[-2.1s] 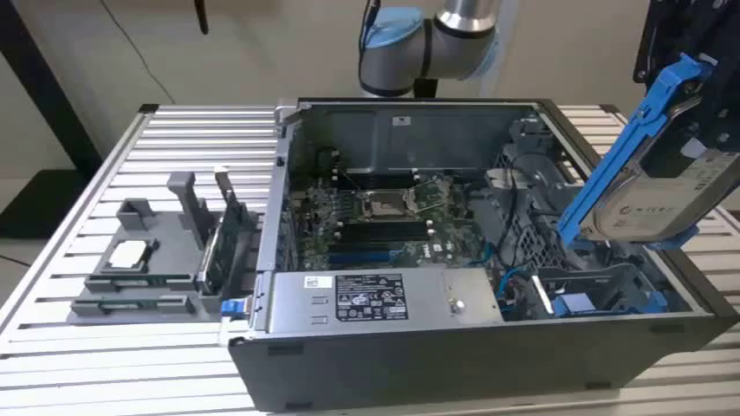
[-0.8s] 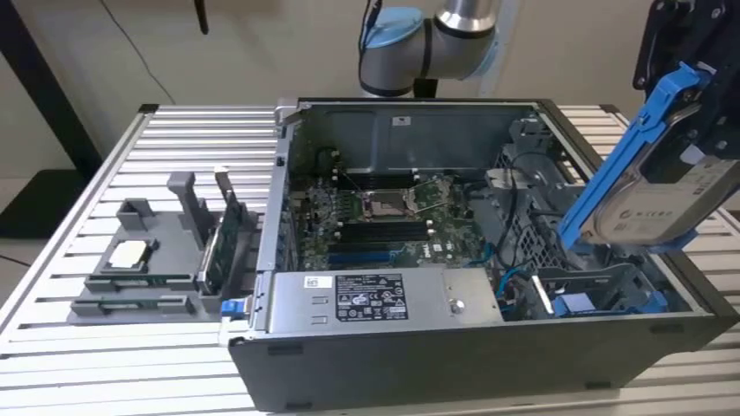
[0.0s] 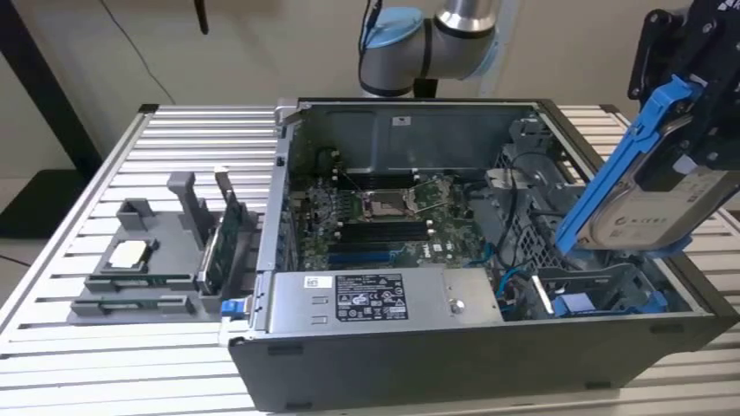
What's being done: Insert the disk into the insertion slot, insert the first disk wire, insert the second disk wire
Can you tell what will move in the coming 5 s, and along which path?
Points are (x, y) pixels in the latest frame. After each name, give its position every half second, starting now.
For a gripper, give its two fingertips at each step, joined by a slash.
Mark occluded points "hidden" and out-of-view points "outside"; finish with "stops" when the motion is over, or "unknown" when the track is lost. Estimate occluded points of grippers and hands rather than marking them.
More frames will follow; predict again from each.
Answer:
hard disk in blue caddy: (668, 178) (664, 184) (661, 190) (658, 196) (657, 200) (656, 202) (653, 206) (648, 212) (644, 218) (640, 222) (637, 226)
gripper: (633, 167)/(652, 187) (629, 173)/(647, 193) (625, 179)/(643, 199) (623, 186)/(640, 206) (622, 188)/(639, 209) (622, 189)/(639, 209) (619, 194)/(635, 214) (614, 201)/(631, 222) (612, 208)/(628, 228) (608, 215)/(624, 236) (606, 220)/(621, 240)

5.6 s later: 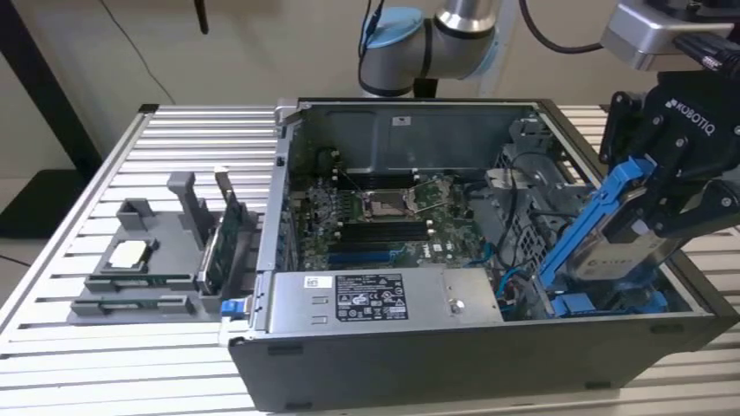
hard disk in blue caddy: (632, 231) (631, 230) (629, 230) (631, 230) (631, 231) (630, 233) (627, 236) (622, 241) (617, 246) (614, 251) (610, 257)
gripper: (603, 219)/(618, 240) (602, 219)/(616, 239) (601, 218)/(615, 239) (605, 218)/(619, 239) (605, 219)/(619, 239) (604, 222)/(618, 242) (598, 225)/(612, 246) (591, 229)/(604, 249) (586, 235)/(599, 255) (582, 241)/(594, 261) (576, 250)/(588, 270)

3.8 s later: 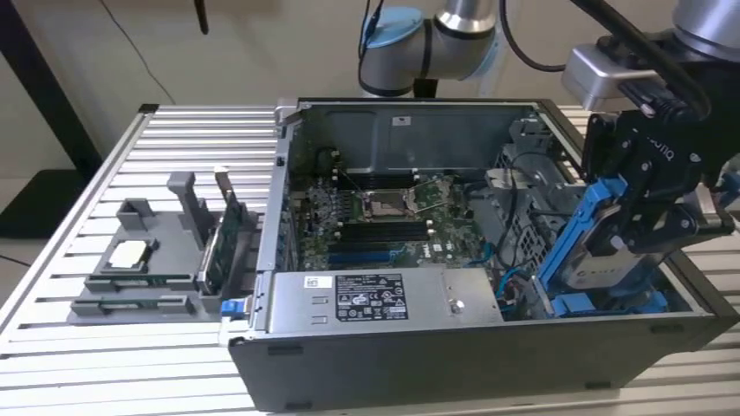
hard disk in blue caddy: (619, 244) (615, 249) (612, 255) (608, 260) (583, 302) stops
gripper: (588, 232)/(601, 252) (584, 239)/(596, 259) (579, 245)/(591, 265) (576, 250)/(588, 270) (575, 246)/(591, 272) (577, 242)/(593, 268) (580, 237)/(596, 263) (582, 230)/(598, 257) (580, 225)/(596, 251) (579, 217)/(594, 242) (582, 214)/(597, 239)

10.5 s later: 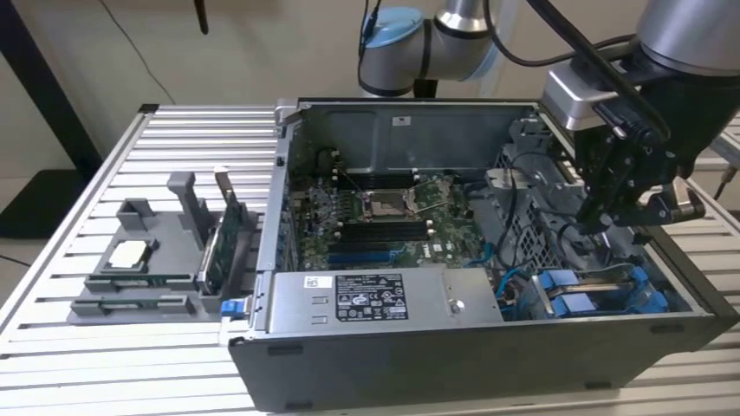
gripper: (588, 221)/(593, 229) (591, 223)/(596, 230) (593, 224)/(599, 232) (596, 225)/(602, 233) (600, 227)/(605, 235) (603, 230)/(609, 238) (604, 233)/(610, 241) (599, 236)/(605, 244) (594, 239)/(599, 247) stops

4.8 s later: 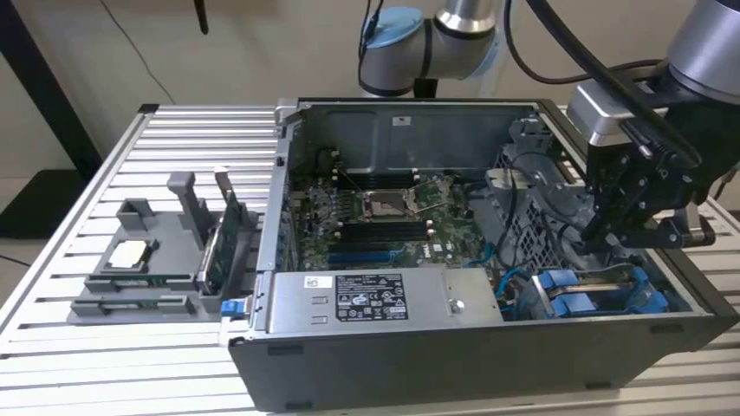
gripper: (593, 240)/(598, 248) (593, 241)/(598, 248) (594, 242)/(599, 250) (598, 244)/(603, 252) (607, 245)/(612, 253) (612, 246)/(617, 254) (613, 248)/(618, 256) (612, 250)/(617, 258) stops

